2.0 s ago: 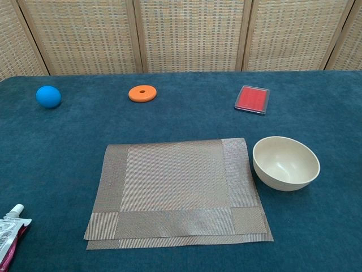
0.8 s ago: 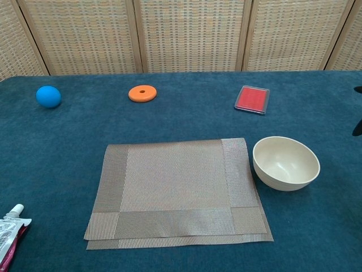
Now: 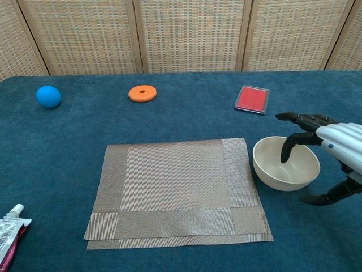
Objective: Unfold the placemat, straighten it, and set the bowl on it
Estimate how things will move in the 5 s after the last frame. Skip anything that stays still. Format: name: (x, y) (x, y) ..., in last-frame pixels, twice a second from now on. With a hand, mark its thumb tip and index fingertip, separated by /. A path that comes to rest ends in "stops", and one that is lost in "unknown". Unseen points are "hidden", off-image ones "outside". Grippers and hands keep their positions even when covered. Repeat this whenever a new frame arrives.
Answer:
cream bowl: (286, 163) (286, 163) (284, 158) (297, 141) (344, 109) hidden (361, 122) hidden hidden hidden hidden
left robot hand: outside outside outside outside outside outside outside outside outside (0, 193)/(33, 135) (36, 211)/(77, 157)
right robot hand: (301, 199)/(283, 162) (290, 196)/(281, 171) (286, 187)/(292, 171) (294, 171)/(303, 158) (349, 139)/(351, 125) outside outside outside outside outside outside

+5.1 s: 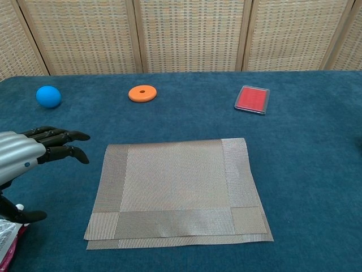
brown woven placemat: (178, 195) (178, 195) (178, 195) (179, 195) (180, 195) (181, 194) (181, 194) (179, 194) (177, 190) (175, 178) (179, 157)
left robot hand: (45, 215)/(88, 163) (63, 233)/(93, 198) (81, 238)/(96, 218) (89, 237)/(98, 226) (91, 239)/(100, 229) (96, 234)/(101, 231) (96, 226)/(100, 224) (98, 197)/(101, 195) (111, 143)/(113, 140) (122, 101)/(124, 99) (121, 76)/(123, 73)

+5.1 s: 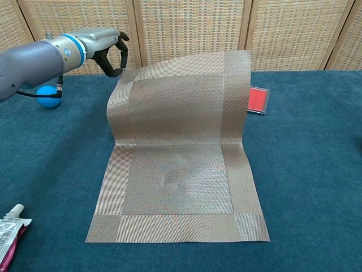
brown woven placemat: (180, 153) (179, 173) (179, 172) (179, 172) (179, 172) (179, 172) (179, 172) (179, 172) (179, 172) (179, 172) (177, 169)
left robot hand: (121, 71)/(123, 68) (116, 82)/(128, 49) (64, 108)/(82, 64) (0, 142)/(24, 83) outside outside outside outside outside outside outside
right robot hand: outside outside outside outside outside (322, 225)/(284, 154) (289, 232)/(256, 160) (271, 238)/(242, 165) (264, 243)/(237, 169) (256, 246)/(232, 169) (248, 228)/(228, 159)

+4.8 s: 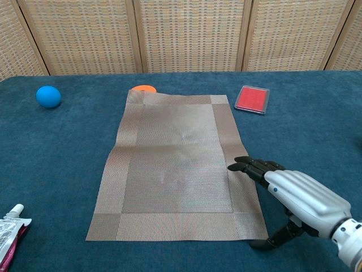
brown woven placemat: (179, 172) (174, 164) (174, 165) (174, 165) (175, 164) (192, 163) (241, 170) (268, 172) (269, 174) (268, 177) (268, 177)
left robot hand: outside outside outside outside outside outside outside outside outside (16, 153)/(33, 85) (59, 147)/(90, 88)
right robot hand: (251, 244)/(228, 168) (243, 204)/(227, 147) (247, 204)/(243, 188) (248, 199)/(249, 193) (253, 194)/(255, 189) (283, 174)/(284, 169) (345, 141)/(345, 135) (361, 129)/(361, 124) outside outside outside

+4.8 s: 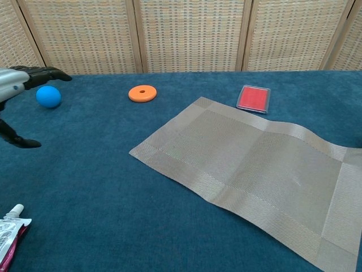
brown woven placemat: (268, 177) (268, 177) (268, 177) (268, 177) (268, 177) (267, 177) (259, 178) (239, 184) (225, 194) (223, 204) (220, 207)
left robot hand: (40, 145)/(71, 79) (87, 150)/(117, 101) (119, 157)/(145, 120) (135, 159)/(158, 130) (145, 158)/(160, 136) (145, 152)/(155, 139) (138, 146)/(143, 140) (116, 169)/(122, 163) (103, 200)/(109, 194) (104, 227)/(112, 221) (101, 239)/(111, 232)

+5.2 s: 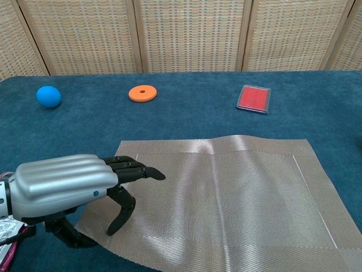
cream bowl: hidden hidden hidden hidden hidden hidden (359, 119) (339, 116) (271, 127) (228, 152) (221, 164)
left robot hand: (99, 242)/(109, 234) (72, 231)/(125, 170) (43, 179)/(89, 103) (25, 148)/(61, 74) (25, 149)/(61, 76) (25, 149)/(61, 75) (25, 147)/(60, 74) (24, 146)/(59, 72) (20, 141)/(54, 68) (14, 135)/(46, 62) (13, 136)/(45, 63)
right robot hand: outside outside outside outside outside outside outside (346, 146)/(348, 137) (273, 160)/(279, 150) (235, 184)/(237, 172) (245, 196)/(234, 169)

